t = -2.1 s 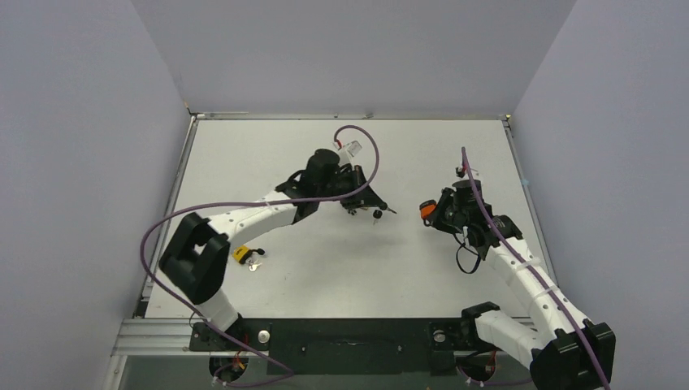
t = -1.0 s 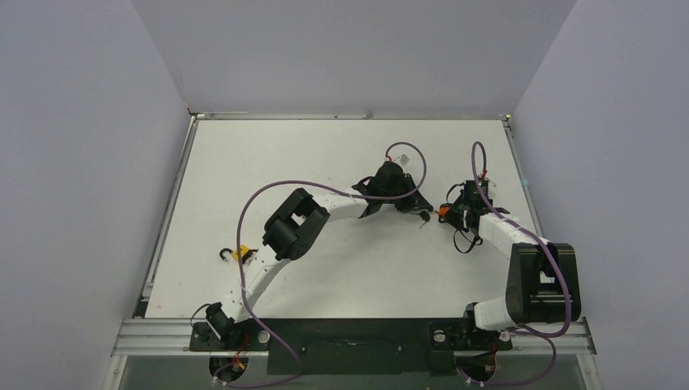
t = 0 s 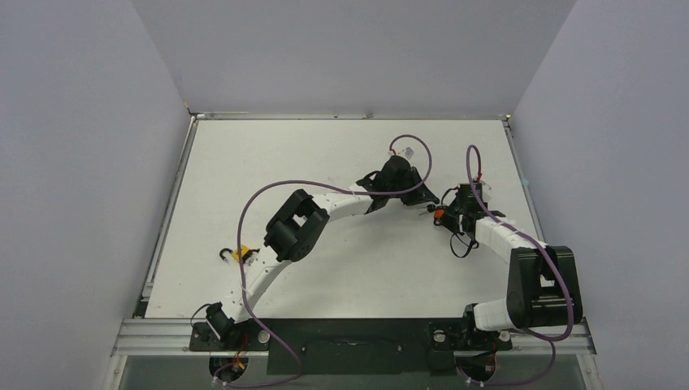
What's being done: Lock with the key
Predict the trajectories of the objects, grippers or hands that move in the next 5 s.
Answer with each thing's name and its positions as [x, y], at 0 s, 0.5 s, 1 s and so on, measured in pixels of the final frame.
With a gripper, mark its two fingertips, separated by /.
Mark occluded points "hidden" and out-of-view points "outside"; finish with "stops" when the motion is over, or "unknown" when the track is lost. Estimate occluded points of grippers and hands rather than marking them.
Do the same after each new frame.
yellow padlock with keys: [241, 254] [241, 254] [241, 254] [241, 254] [241, 254] [241, 254] [243, 253] [249, 249] [284, 224] [319, 209] [332, 204]
robot's left gripper: [434, 199]/[434, 199] [431, 206]/[437, 204] [420, 181]/[430, 178] [296, 186]/[307, 179] [232, 243]/[241, 232] [232, 260]/[242, 246] [236, 259]/[246, 245] [246, 254]/[252, 244] [283, 225]/[289, 215] [318, 210]/[323, 199] [329, 204]/[335, 193]
robot's right gripper: [440, 222]/[441, 222] [437, 223]/[446, 231] [443, 212]/[457, 224] [428, 210]/[444, 219] [420, 213]/[436, 222] [417, 214]/[433, 223] [416, 219]/[432, 227] [406, 219]/[423, 226] [345, 212]/[362, 210] [331, 206]/[349, 202] [338, 202]/[350, 200]

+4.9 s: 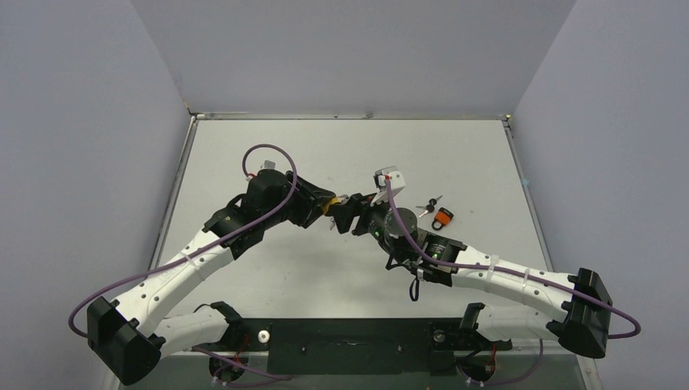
yellow padlock with keys: [329, 205] [338, 202] [342, 199] [370, 185] [386, 177] [392, 175] [376, 194] [369, 205] [372, 209] [372, 213] [371, 219]
robot's left gripper: [327, 206]/[332, 195] [334, 204]/[339, 193] [338, 201]/[343, 191] [346, 196]/[352, 187] [348, 185]/[358, 180] [330, 187]/[343, 204] [336, 192]/[351, 212] [333, 183]/[348, 204] [346, 197]/[356, 220] [347, 207]/[357, 234] [349, 210]/[357, 234]
robot's right gripper: [333, 206]/[349, 202] [336, 202]/[348, 200] [338, 198]/[345, 198] [350, 193]/[356, 192] [389, 175]/[396, 176] [396, 173]/[399, 174] [389, 181]/[389, 182] [377, 197]/[378, 197] [377, 203]/[380, 202] [378, 209]/[380, 207] [378, 220]/[379, 216]

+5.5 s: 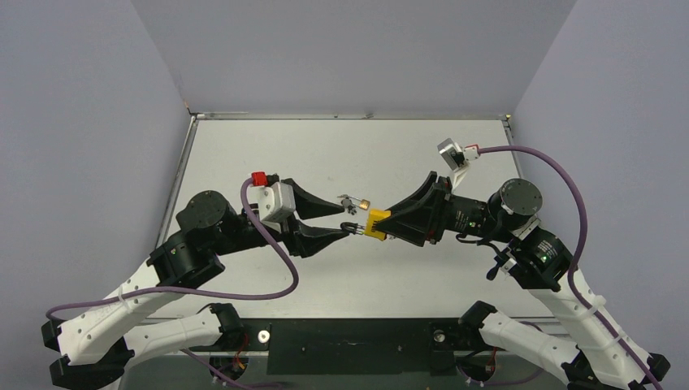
yellow padlock with keys: [370, 225] [366, 223] [365, 221] [365, 221] [362, 220] [355, 215] [348, 208] [342, 204] [344, 205] [348, 207] [345, 200]
robot's left gripper: [345, 211]/[349, 228] [352, 221]/[354, 234] [346, 208]/[348, 216] [350, 216]/[350, 216] [350, 215]/[350, 215] [344, 213]/[344, 213] [340, 205]/[340, 206] [338, 199]/[338, 199] [337, 201]/[337, 201] [335, 201]/[336, 201] [332, 194]/[332, 194]
robot's right gripper: [376, 223]/[377, 218] [371, 218]/[373, 214] [370, 220]/[371, 215] [370, 221]/[371, 215] [366, 220]/[367, 214] [355, 212]/[356, 206] [342, 206]/[342, 200] [339, 200]/[340, 194] [346, 201]/[347, 196] [350, 201]/[353, 190] [361, 201]/[364, 187]

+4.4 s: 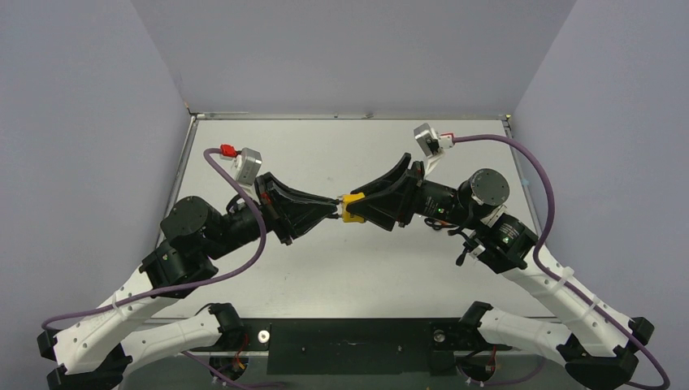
yellow padlock with keys: [349, 208] [345, 201] [344, 204] [346, 205] [349, 201] [353, 195] [355, 198] [359, 202] [360, 216] [363, 219] [365, 219]
robot's left gripper: [337, 202]/[337, 202] [331, 195]/[331, 196] [331, 191]/[331, 191] [334, 191]/[334, 191] [333, 176]/[333, 177] [337, 178]/[337, 178] [336, 178]/[337, 178] [319, 177]/[325, 183] [340, 182]/[343, 197] [353, 213]/[352, 231] [349, 207]/[349, 231]
robot's right gripper: [348, 203]/[350, 196] [360, 201]/[363, 187] [361, 201]/[360, 186] [362, 204]/[364, 190] [352, 213]/[355, 193] [354, 209]/[357, 188] [352, 205]/[353, 197] [359, 210]/[360, 203] [362, 226]/[362, 219] stops

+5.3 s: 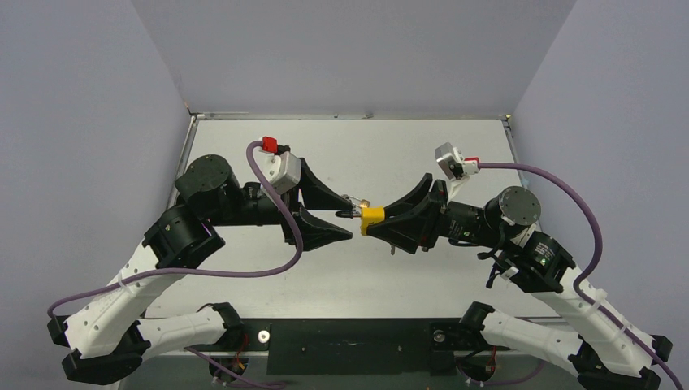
yellow padlock with keys: [366, 219] [367, 217] [366, 217] [366, 217] [366, 217] [368, 217] [366, 215] [364, 212] [355, 205] [344, 197] [343, 198]
robot's left gripper: [353, 209]/[354, 230] [350, 220]/[350, 228] [347, 213]/[348, 220] [350, 212]/[351, 217] [351, 215]/[351, 216] [356, 216]/[356, 217] [358, 214]/[358, 214] [355, 210]/[355, 211] [346, 206]/[346, 206] [341, 196]/[341, 197] [335, 199]/[336, 201]
robot's right gripper: [367, 226]/[368, 219] [368, 223]/[369, 216] [367, 224]/[368, 217] [367, 223]/[368, 217] [367, 223]/[368, 216] [366, 222]/[368, 215] [362, 222]/[363, 215] [358, 218]/[360, 211] [345, 213]/[345, 206] [339, 203]/[339, 196] [339, 204]/[340, 197]

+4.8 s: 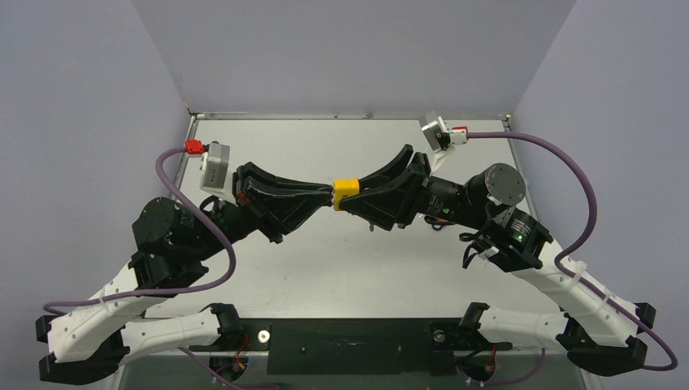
yellow padlock with keys: [342, 195] [344, 204] [352, 211] [352, 213] [352, 213] [352, 213] [352, 213] [352, 212] [350, 209] stops
robot's left gripper: [339, 193]/[339, 194] [336, 212]/[340, 222] [322, 210]/[327, 225] [327, 209]/[332, 224] [320, 203]/[321, 216] [325, 205]/[325, 214] [328, 206]/[329, 212] [330, 211]/[330, 211] [333, 210]/[333, 210] [333, 207]/[333, 207] [336, 206]/[336, 206]
robot's right gripper: [336, 200]/[337, 193] [347, 209]/[348, 202] [354, 215]/[355, 208] [354, 218]/[354, 211] [354, 218]/[354, 211] [354, 218]/[354, 211] [354, 218]/[354, 211] [354, 217]/[354, 209] [349, 216]/[350, 209] [347, 211]/[348, 204] [343, 210]/[345, 202]

